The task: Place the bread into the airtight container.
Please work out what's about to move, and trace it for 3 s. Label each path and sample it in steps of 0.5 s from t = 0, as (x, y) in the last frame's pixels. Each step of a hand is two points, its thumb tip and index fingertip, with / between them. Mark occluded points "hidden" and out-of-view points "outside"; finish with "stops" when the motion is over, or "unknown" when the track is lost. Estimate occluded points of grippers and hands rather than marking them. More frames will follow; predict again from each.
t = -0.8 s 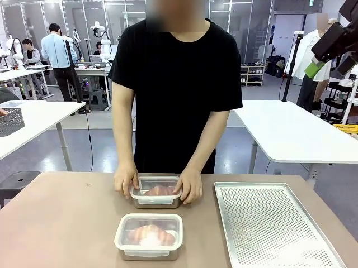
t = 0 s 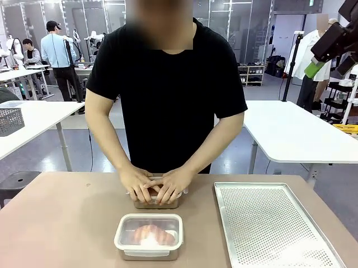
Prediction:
human hand on the left: (159, 189)/(150, 202) (146, 190)/(143, 202) (145, 193)/(139, 204) (134, 171)/(131, 176) (126, 169)/(122, 175) (153, 167)/(150, 173) (144, 167)/(143, 171)
human hand on the right: (145, 186)/(158, 202) (166, 195)/(162, 200) (169, 193)/(175, 207) (198, 149)/(200, 153) (210, 164)/(210, 167) (199, 171)/(202, 174) (218, 170)/(222, 174)

